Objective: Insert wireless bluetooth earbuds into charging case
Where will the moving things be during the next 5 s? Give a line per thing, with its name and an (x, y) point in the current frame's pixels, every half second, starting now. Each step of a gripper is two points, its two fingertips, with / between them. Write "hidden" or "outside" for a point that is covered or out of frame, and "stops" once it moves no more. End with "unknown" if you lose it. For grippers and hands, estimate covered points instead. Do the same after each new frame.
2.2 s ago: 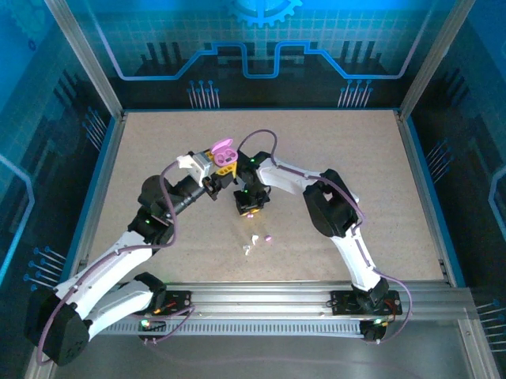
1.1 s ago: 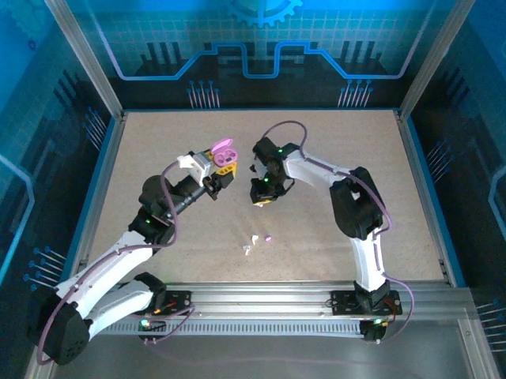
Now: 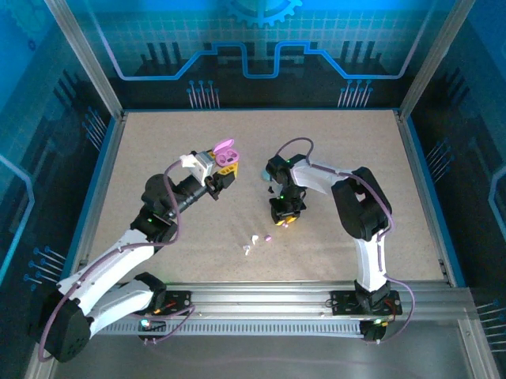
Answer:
pink charging case: (225, 154) (226, 154) (227, 155) (231, 155) (235, 157) (239, 160) (244, 163) (246, 164) (246, 165) (246, 165) (243, 162)
pink earbud: (285, 225) (285, 225) (280, 213) (266, 176) (263, 173) (259, 170) (256, 168) (253, 167) (252, 168) (251, 169) (249, 165)
robot's left gripper: (225, 151)/(235, 160) (226, 152)/(236, 160) (227, 152)/(236, 160) (230, 152)/(239, 160) (236, 156)/(244, 165) (245, 161)/(252, 171) stops
robot's right gripper: (280, 221)/(287, 220) (281, 220)/(286, 220) (276, 209)/(280, 209) (263, 168)/(264, 169) (262, 163)/(263, 165) (260, 159)/(261, 159) (254, 158)/(255, 158) (252, 160)/(254, 161) (250, 161)/(254, 162) (249, 161)/(255, 161) (254, 159)/(261, 158)

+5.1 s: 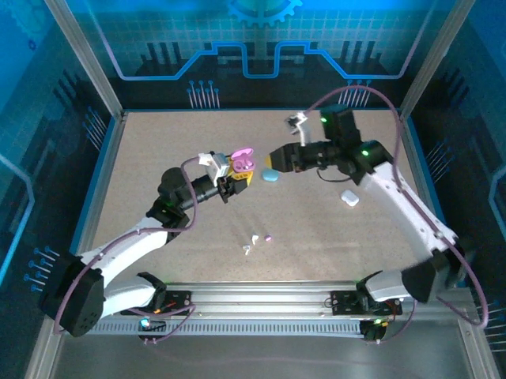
pink charging case: (243, 161) (233, 157) (228, 155) stops
pink earbud: (248, 164) (239, 159) (233, 156) stops
pink earbud: (268, 238) (268, 238) (268, 238) (268, 238) (268, 239) (269, 240) (270, 242) (270, 242) (273, 240) (278, 237) (282, 234)
robot's left gripper: (244, 159)/(251, 169) (232, 153)/(241, 161) (225, 151)/(235, 160) stops
robot's right gripper: (267, 158)/(274, 157) (273, 211)/(282, 212) (256, 228)/(265, 224) (256, 230)/(264, 226) (259, 234)/(267, 231) (262, 236)/(270, 233) (265, 241)/(273, 237) (262, 238)/(270, 234) (264, 238)/(270, 235) (270, 234)/(274, 232) (282, 226)/(289, 225)

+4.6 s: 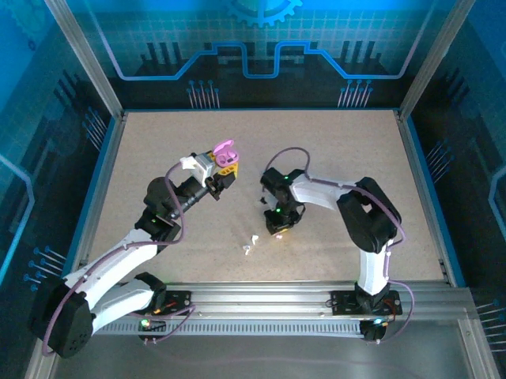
pink charging case: (225, 155) (225, 155) (225, 155) (231, 156) (243, 160) (259, 163) (265, 164) stops
pink earbud: (231, 156) (231, 156) (231, 156) (236, 158) (248, 162) (264, 166) (270, 167) (270, 167) hidden hidden hidden
pink earbud: (279, 236) (283, 234) (287, 231) (279, 204) (270, 178) (263, 167) stops
robot's left gripper: (225, 152)/(235, 160) (225, 152)/(235, 160) (225, 152)/(235, 160) (227, 152)/(237, 161) (240, 159)/(248, 167) (260, 163)/(268, 171) (266, 160)/(274, 169) stops
robot's right gripper: (274, 231)/(279, 229) (282, 226)/(289, 225) (283, 226)/(289, 225) (282, 217)/(286, 217) (266, 169)/(268, 171) (263, 153)/(264, 154) (261, 158)/(263, 159) (260, 158)/(263, 159) (259, 159)/(263, 159) (258, 159)/(264, 159) (260, 156)/(268, 156)

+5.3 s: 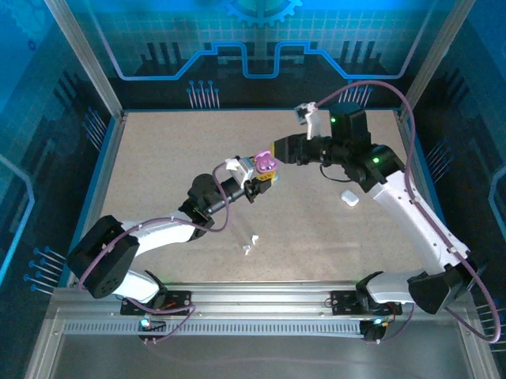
pink charging case: (265, 163) (266, 163) (267, 167) (268, 170) (267, 168) (270, 167) (277, 170) (284, 172) (289, 174) stops
robot's left gripper: (266, 159)/(274, 168) (267, 160)/(274, 170) (267, 160)/(275, 170) (269, 162)/(276, 172) (268, 161)/(276, 173) (258, 157)/(271, 174) (234, 152)/(257, 169) (223, 153)/(249, 165) stops
robot's right gripper: (272, 143)/(281, 142) (267, 139)/(277, 140) (267, 153)/(276, 156) (267, 164)/(272, 168) (269, 164)/(271, 167) (278, 158)/(280, 161) (297, 176)/(301, 180) (292, 168)/(296, 172) (291, 170)/(298, 176) (312, 162)/(323, 168) (349, 179)/(360, 188)

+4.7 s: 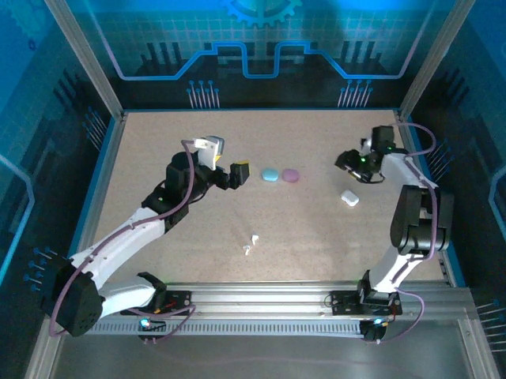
white charging case: (349, 198) (349, 198) (342, 204) (334, 208) (334, 208) (331, 207) (311, 192) (291, 178) (275, 167) stops
robot's left gripper: (219, 151)/(245, 161) (224, 153)/(249, 164) (225, 153)/(249, 164) (225, 154)/(250, 165) (225, 154)/(250, 165) (224, 154)/(249, 164) (221, 150)/(244, 156) (246, 151)/(258, 157) (261, 158)/(270, 166) (268, 166)/(275, 172) (272, 166)/(275, 169)
robot's right gripper: (340, 164)/(351, 172) (346, 183)/(357, 192) (337, 191)/(349, 199) (330, 201)/(344, 208) (328, 205)/(342, 209) (328, 207)/(341, 210) (311, 188)/(322, 188) (276, 175)/(284, 165) (273, 174)/(281, 162) (271, 174)/(279, 162) (272, 175)/(282, 159)

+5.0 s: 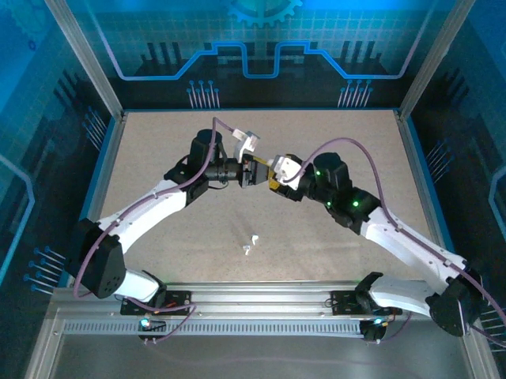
white charging case: (276, 167) (275, 166) (274, 165) (273, 164) (272, 164) (269, 164) (263, 163) (258, 161) (257, 160) (256, 159) (244, 155)
robot's left gripper: (272, 166)/(275, 169) (271, 163)/(273, 166) (271, 162)/(273, 165) (271, 163)/(274, 167) (272, 164)/(275, 167) (273, 165)/(275, 167) (261, 163)/(264, 168) (259, 157)/(262, 163) (258, 157)/(261, 163) (259, 158)/(262, 164) (246, 156)/(250, 161)
robot's right gripper: (272, 175)/(282, 159) (277, 173)/(288, 157) (276, 171)/(285, 155) (276, 170)/(284, 156) (275, 169)/(282, 155) (275, 171)/(283, 154) (283, 150)/(294, 137) (268, 161)/(276, 153) (266, 151)/(275, 144) (266, 144)/(277, 138) (298, 140)/(307, 140)

